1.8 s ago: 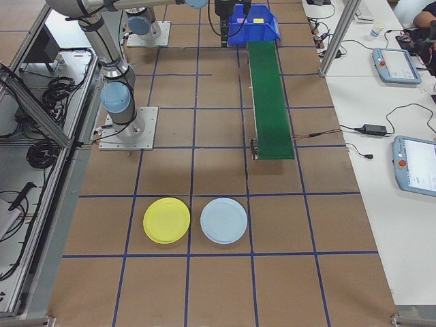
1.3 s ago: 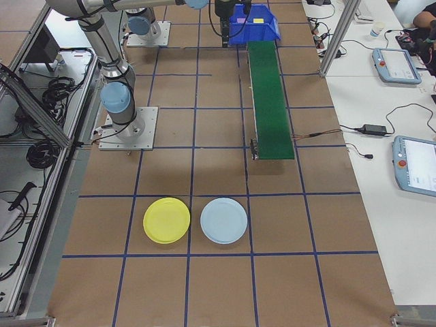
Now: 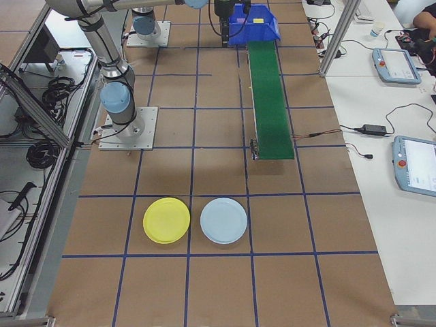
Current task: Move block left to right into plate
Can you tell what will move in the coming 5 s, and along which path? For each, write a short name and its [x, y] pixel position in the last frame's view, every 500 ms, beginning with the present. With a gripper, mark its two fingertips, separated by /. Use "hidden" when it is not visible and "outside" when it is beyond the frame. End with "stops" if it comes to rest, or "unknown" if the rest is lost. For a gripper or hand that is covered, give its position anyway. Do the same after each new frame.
purple block: hidden hidden hidden hidden [245, 13] [248, 18] [254, 29] [261, 39] [262, 44] [262, 49] [263, 53]
robot's left gripper: outside/[248, 4] [248, 11]/[249, 19] [244, 22]/[246, 27] [244, 26]/[244, 28] [248, 16]/[248, 18] [255, 9]/[256, 11] [262, 26]/[263, 30] [263, 34]/[264, 43] [263, 31]/[264, 39] [263, 13]/[265, 22] [264, 8]/[265, 17]

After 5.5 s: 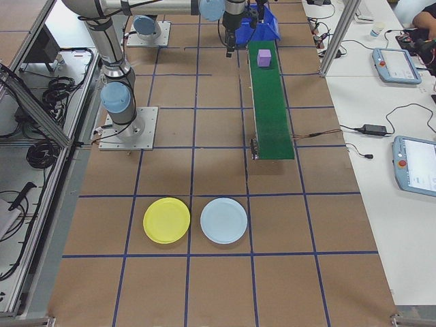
purple block: [264, 58] [264, 62] [265, 65] [266, 69] [266, 74] hidden hidden hidden hidden hidden hidden
yellow block: [258, 24] [258, 24] [258, 19] [253, 9] [254, 15] [257, 27] [258, 37] [259, 40] [261, 42] [262, 44] [263, 49]
robot's left gripper: [260, 16]/[261, 25] [260, 25]/[261, 28] [261, 21]/[261, 23] [255, 4]/[255, 6] [255, 10]/[255, 12] [260, 34]/[260, 36] [261, 37]/[261, 40] [263, 39]/[263, 43] [263, 37]/[265, 47] [263, 22]/[265, 31] outside
robot's right gripper: [227, 43]/[228, 56] [233, 54]/[234, 67] [238, 64]/[240, 76] [256, 68]/[256, 82] [270, 88]/[271, 104] [269, 98]/[271, 116] [268, 93]/[270, 112] [269, 93]/[270, 112] [269, 93]/[270, 112] [269, 93]/[270, 112] [273, 96]/[274, 114]

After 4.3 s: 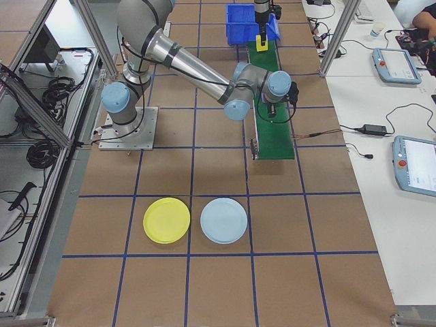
purple block: hidden hidden hidden [271, 112] [272, 117] [272, 124] [272, 140] [252, 175] [227, 214] [222, 219] [220, 219]
yellow block: [262, 43] [263, 48] [264, 52] [264, 57] [265, 60] [265, 64] [266, 69] [266, 73] [267, 77] [268, 81] [268, 86]
robot's left gripper: [265, 31]/[266, 41] outside/[253, 7] outside outside stops
robot's right gripper: [269, 93]/[270, 112] [271, 94]/[272, 113] [274, 97]/[274, 116] [273, 100]/[272, 118] [273, 103]/[271, 121] [270, 118]/[270, 123] [270, 137]/[270, 141] [249, 180]/[250, 185] [222, 207]/[223, 223] [217, 208]/[218, 231] [226, 200]/[227, 223]

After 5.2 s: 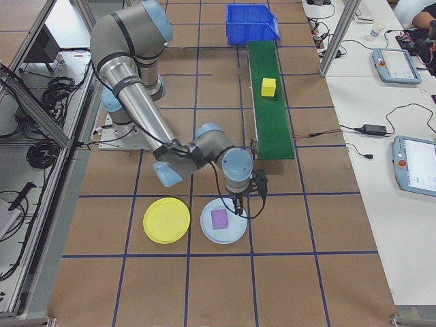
yellow block: [268, 87] [269, 92] [269, 98] [271, 102] [272, 107] [271, 111] [272, 118] [272, 125] [258, 160] [219, 193] [168, 218]
robot's right gripper: [235, 187]/[237, 210] [261, 143]/[264, 163] [271, 107]/[272, 125] [272, 93]/[271, 111] [277, 95]/[277, 113] [276, 99]/[275, 116] [271, 110]/[271, 123] [271, 132]/[271, 139] [251, 173]/[251, 181] [199, 207]/[199, 218] [165, 215]/[164, 230]

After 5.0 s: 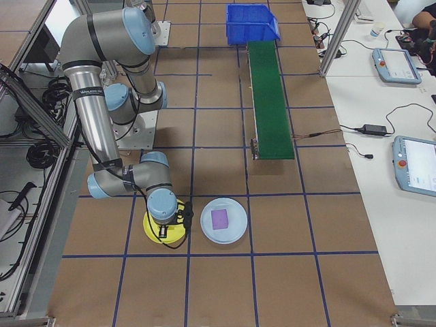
robot's right gripper: [165, 214]/[163, 230] [165, 209]/[162, 231] [165, 212]/[162, 236] [180, 207]/[180, 231] [219, 160]/[227, 179] [241, 108]/[253, 122] [242, 66]/[251, 79] [231, 43]/[233, 56] [226, 39]/[226, 51] [223, 37]/[223, 49] [229, 32]/[229, 46]

